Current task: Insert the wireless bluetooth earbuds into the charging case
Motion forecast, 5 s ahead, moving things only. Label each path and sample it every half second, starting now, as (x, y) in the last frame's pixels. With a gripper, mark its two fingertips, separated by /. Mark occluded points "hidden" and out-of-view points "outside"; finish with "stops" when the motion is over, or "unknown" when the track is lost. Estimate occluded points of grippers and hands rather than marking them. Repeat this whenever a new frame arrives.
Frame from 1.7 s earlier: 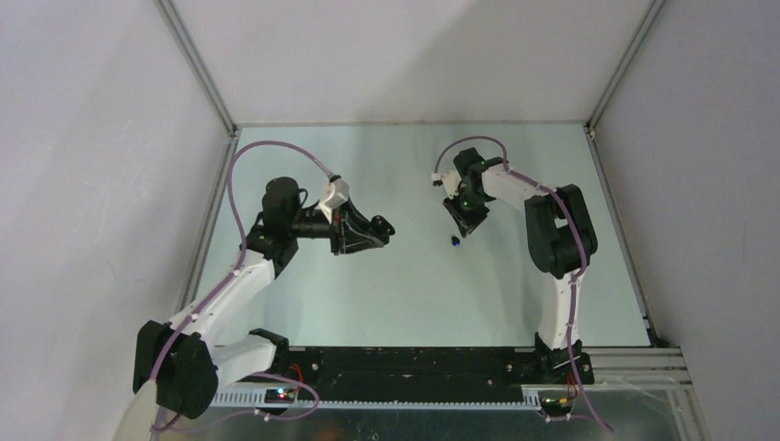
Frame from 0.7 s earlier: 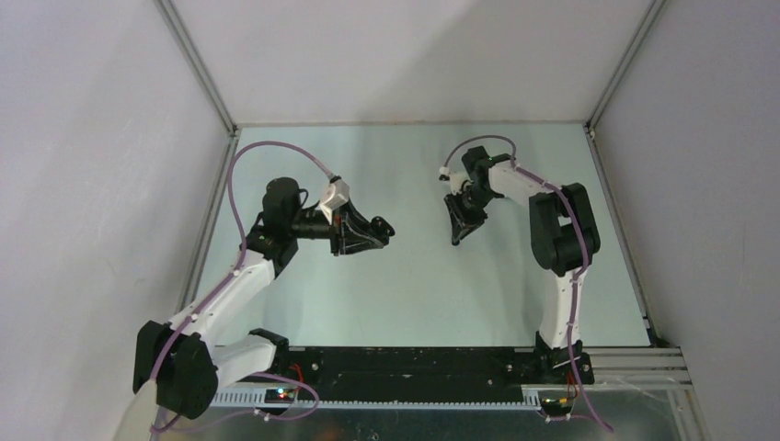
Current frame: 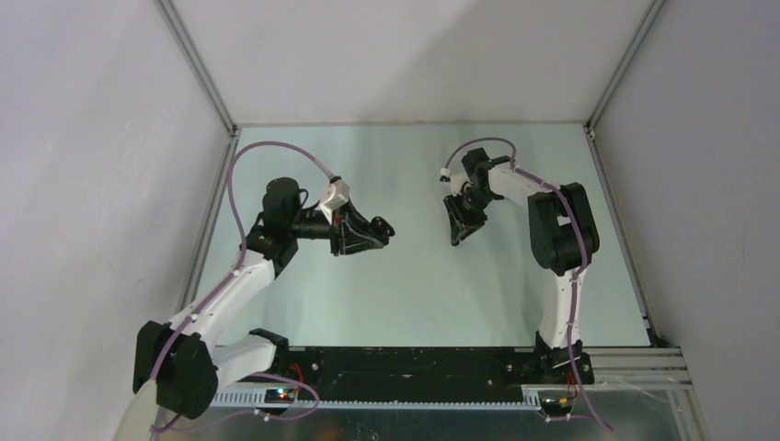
black earbud: (456, 241) (456, 241) (454, 242) (452, 244) (452, 240) (453, 217) (434, 190) (398, 225) (389, 236) hidden hidden
robot's right gripper: (454, 240)/(461, 238) (458, 236)/(464, 235) (452, 242)/(457, 241) (454, 241)/(455, 241) (453, 241)/(453, 241) (457, 221)/(457, 221) (438, 188)/(438, 188) (396, 223)/(396, 223) (386, 236)/(386, 236) stops

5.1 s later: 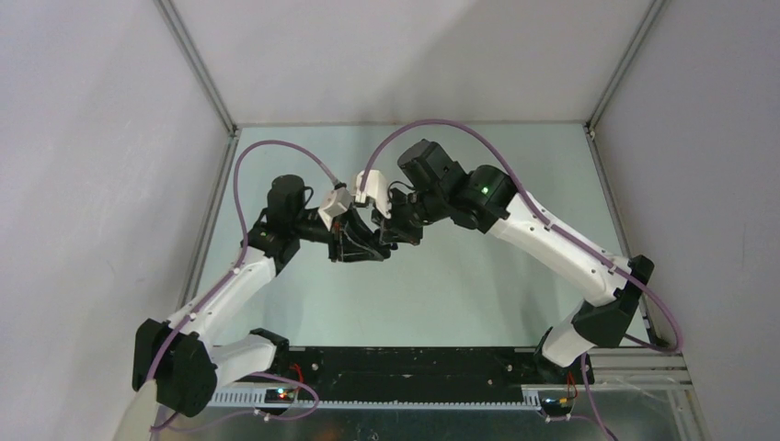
robot's right gripper: (381, 239)/(381, 239) (379, 242)/(379, 242) (376, 243)/(376, 243) (374, 249)/(375, 235) (390, 230)/(390, 230) (384, 236)/(384, 236) (381, 240)/(381, 240) (385, 234)/(385, 234) (414, 210)/(414, 209) (393, 242)/(393, 242) (395, 254)/(395, 254)

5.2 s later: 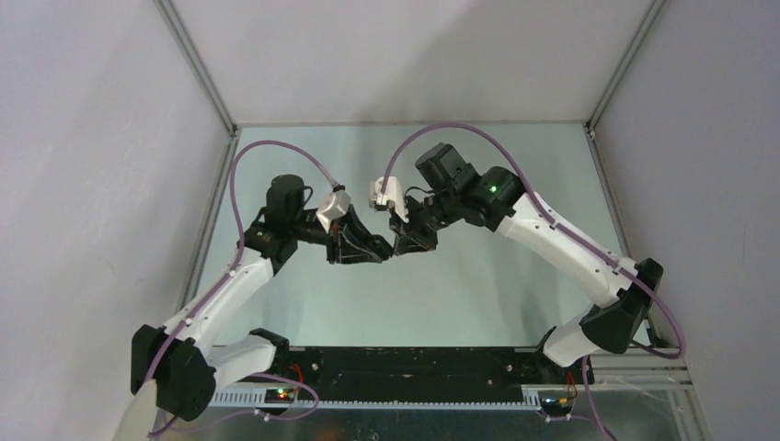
robot's right gripper: (395, 251)/(395, 250) (386, 246)/(387, 244) (390, 246)/(391, 242) (393, 261)/(391, 238) (391, 251)/(392, 239) (392, 243)/(392, 243) (392, 249)/(392, 249) (388, 249)/(388, 249) (393, 243)/(393, 243) (393, 223)/(393, 223) (388, 239)/(388, 239)

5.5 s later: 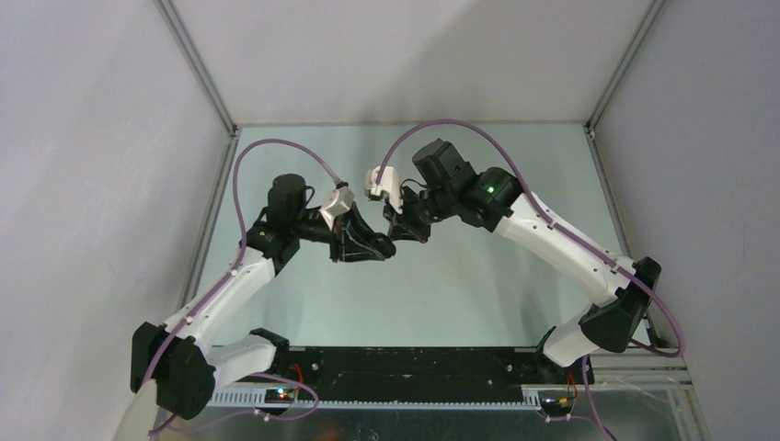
black charging case: (384, 245) (380, 230) (378, 215) (376, 237) (374, 246) (372, 252) stops
robot's left gripper: (387, 247)/(385, 255) (386, 233)/(388, 239) (379, 214)/(381, 220) (377, 244)/(375, 252) (375, 254)/(372, 263) stops
robot's right gripper: (387, 239)/(387, 239) (388, 222)/(388, 222) (384, 229)/(387, 221) (402, 245)/(402, 232) (393, 260)/(391, 240) (383, 264)/(382, 261) (377, 265)/(377, 260) (376, 261)/(376, 261) stops

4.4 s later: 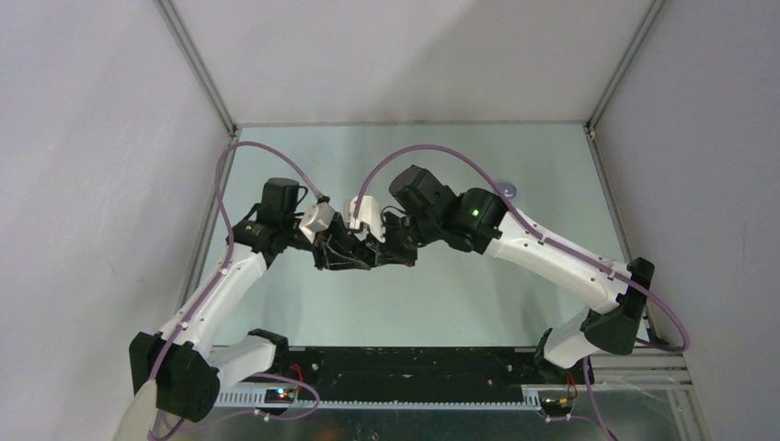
black charging case: (368, 253) (369, 253) (368, 253) (372, 256) (370, 258) (373, 242) (378, 223) (364, 219) (340, 207) (394, 182) (421, 179)
robot's left gripper: (374, 257)/(371, 266) (374, 257)/(371, 266) (374, 258)/(371, 267) (374, 258)/(371, 267) (374, 259)/(371, 268) (375, 257)/(372, 267) (381, 225)/(383, 231) (365, 223)/(371, 225) (336, 213)/(342, 211) (394, 189)/(400, 186) (438, 198)/(443, 194)
robot's right gripper: (377, 260)/(377, 260) (378, 257)/(378, 257) (377, 261)/(377, 259) (385, 257)/(385, 251) (384, 253)/(384, 253) (381, 263)/(382, 239) (398, 229)/(405, 206) (413, 211)/(424, 187) (410, 215)/(422, 189) (478, 166)/(502, 148) (511, 157)/(538, 142)

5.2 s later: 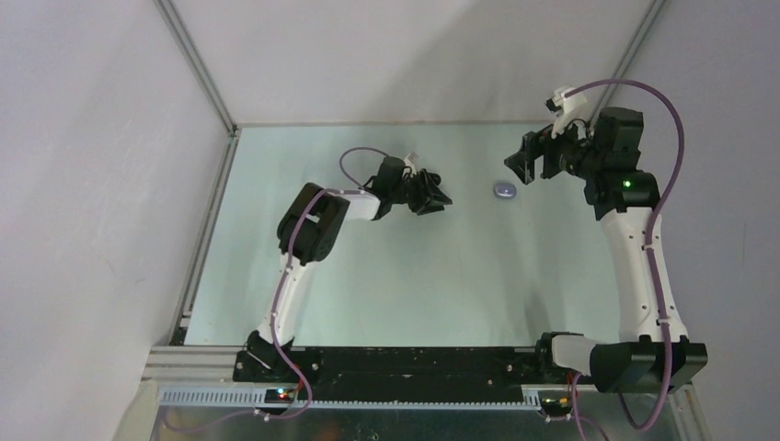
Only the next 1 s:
robot's left gripper: (443, 207)/(451, 201) (396, 192)/(415, 186) (270, 172)/(304, 180)
robot's right gripper: (505, 160)/(531, 144) (480, 169)/(507, 148) (505, 174)/(541, 152)

